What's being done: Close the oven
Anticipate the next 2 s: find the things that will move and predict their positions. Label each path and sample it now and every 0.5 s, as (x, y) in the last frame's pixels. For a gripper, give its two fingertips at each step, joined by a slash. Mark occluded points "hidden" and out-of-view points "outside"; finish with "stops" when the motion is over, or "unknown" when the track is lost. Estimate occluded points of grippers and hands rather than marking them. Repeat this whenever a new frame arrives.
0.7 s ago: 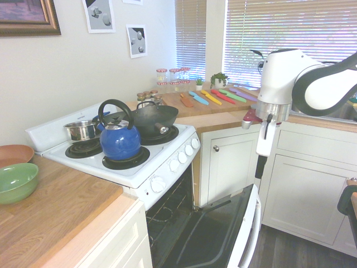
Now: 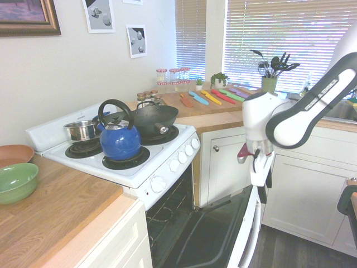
white oven door: (215, 233) (215, 233) (214, 233) (205, 230) (188, 229)
robot gripper: (264, 203)/(269, 188) (262, 225)/(268, 210) (256, 239)/(262, 224) (233, 245)/(242, 229) (200, 236)/(211, 220)

